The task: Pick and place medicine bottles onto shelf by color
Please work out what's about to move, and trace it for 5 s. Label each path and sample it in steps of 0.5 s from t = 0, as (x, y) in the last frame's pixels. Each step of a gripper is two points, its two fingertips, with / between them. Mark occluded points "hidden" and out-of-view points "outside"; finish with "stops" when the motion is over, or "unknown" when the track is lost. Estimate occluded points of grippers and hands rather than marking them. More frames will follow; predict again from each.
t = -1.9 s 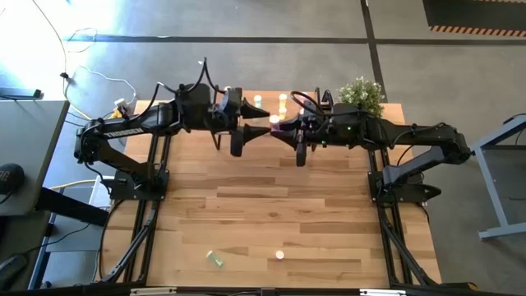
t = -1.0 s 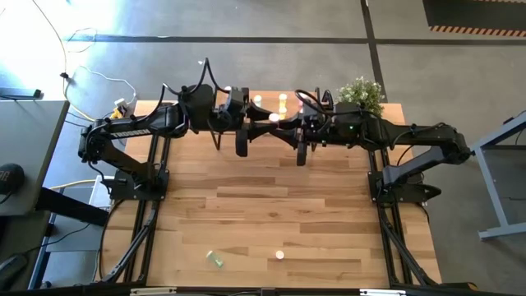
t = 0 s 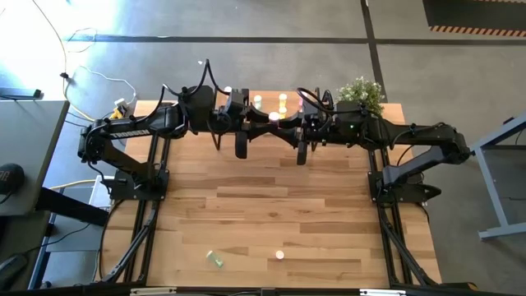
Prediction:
pink medicine bottle: (274, 122) (274, 123) (270, 129) (281, 136) (290, 141) (291, 139) (294, 136) (300, 130) (322, 113) (308, 126) (304, 126)
robot's left gripper: (278, 118)/(278, 123) (277, 118)/(277, 124) (272, 127)/(273, 132) (287, 140)/(287, 145) (295, 140)/(295, 145) (295, 139)/(295, 144) (295, 139)/(295, 144) (294, 133)/(296, 145) (295, 123)/(297, 137) (290, 118)/(292, 131) (283, 110)/(286, 124)
robot's right gripper: (270, 131)/(271, 126) (272, 137)/(274, 127) (291, 131)/(294, 120) (295, 132)/(295, 120) (291, 143)/(290, 132) (291, 143)/(292, 134) (291, 141)/(292, 136) (298, 133)/(299, 128) (330, 110)/(333, 105) (310, 125)/(312, 121) (301, 128)/(303, 123)

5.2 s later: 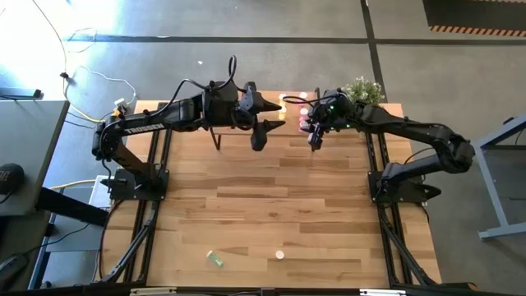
robot's left gripper: (282, 109)/(285, 123) (282, 109)/(285, 123) (282, 109)/(285, 123) (276, 110)/(279, 124) (254, 132)/(255, 145) (242, 167)/(242, 180) (233, 189)/(235, 200) (222, 222)/(230, 224) (216, 253)/(226, 252) (217, 264)/(227, 264) (220, 264)/(230, 264)
robot's right gripper: (301, 128)/(303, 123) (301, 129)/(303, 124) (302, 128)/(305, 121) (305, 129)/(308, 122) (301, 160)/(304, 154) (301, 168)/(306, 163) (301, 166)/(306, 160) (304, 162)/(308, 155) (305, 157)/(308, 149) stops

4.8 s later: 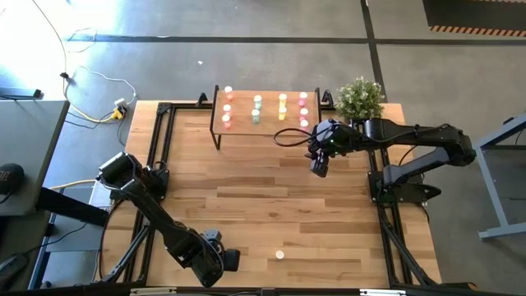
robot's left gripper: (219, 264)/(229, 264) (218, 271)/(228, 272) (224, 273)/(228, 282) (215, 264)/(214, 276) (220, 260)/(217, 271) (220, 255)/(216, 265) (220, 253)/(216, 264) (218, 258)/(217, 263) (227, 259)/(229, 263) (267, 240)/(270, 242) (291, 211)/(294, 211)
robot's right gripper: (305, 155)/(308, 147) (305, 155)/(308, 147) (305, 155)/(308, 147) (305, 155)/(308, 147) (305, 155)/(308, 147) (305, 155)/(308, 147) (305, 155)/(308, 147) (305, 155)/(308, 147) (305, 158)/(307, 150) (310, 183)/(308, 174) (317, 198)/(310, 190)

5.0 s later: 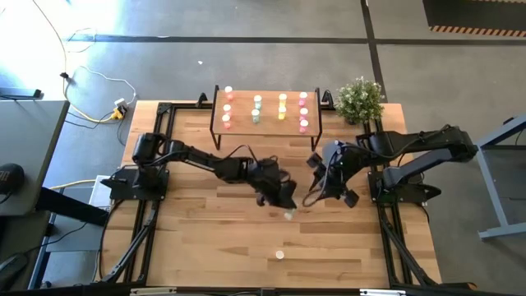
green medicine bottle: (289, 210) (303, 194) (308, 187) (310, 183) (310, 176) (311, 173) stops
robot's left gripper: (291, 211)/(294, 211) (306, 193)/(308, 191) (312, 185)/(313, 182) (312, 184)/(314, 180) (312, 176)/(313, 172) (311, 168)/(312, 165) (313, 172)/(314, 169) (313, 172)/(314, 169) (312, 175)/(314, 169) (312, 166)/(314, 161) (310, 158)/(313, 154)
robot's right gripper: (317, 198)/(310, 190) (314, 201)/(307, 195) (312, 195)/(305, 188) (310, 193)/(303, 186) (312, 185)/(305, 178) (312, 177)/(307, 171) (312, 176)/(307, 171) (312, 175)/(308, 172) (311, 176)/(308, 172) (311, 173)/(308, 169) (310, 171)/(309, 166)

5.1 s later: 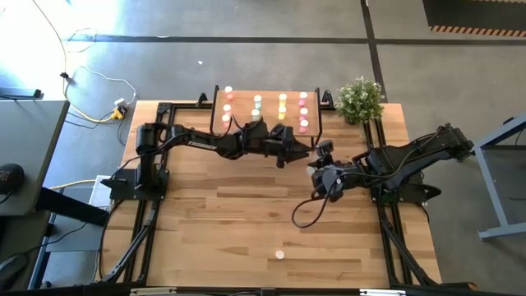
green medicine bottle: (311, 170) (310, 169) (301, 165) (284, 148) (267, 131) (256, 123) stops
robot's left gripper: (310, 156)/(312, 151) (307, 138)/(308, 137) (292, 121)/(294, 127) (252, 106)/(256, 113) (232, 112)/(237, 119) (222, 102)/(228, 109) stops
robot's right gripper: (310, 171)/(309, 166) (309, 171)/(309, 166) (297, 166)/(299, 161) (275, 155)/(278, 151) (253, 135)/(256, 131) (253, 113)/(256, 109) (249, 128)/(252, 124) (252, 124)/(255, 121) stops

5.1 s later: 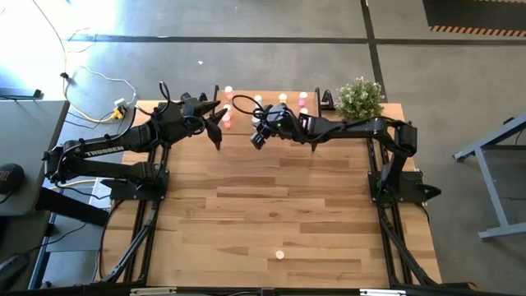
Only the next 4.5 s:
robot's right gripper: (253, 123)/(256, 120) (254, 121)/(257, 117) (254, 122)/(256, 118) (252, 125)/(255, 122) (252, 125)/(255, 121) (253, 125)/(256, 122) (254, 126)/(258, 121) (253, 128)/(258, 122) (255, 130)/(261, 124) (255, 137)/(260, 131)

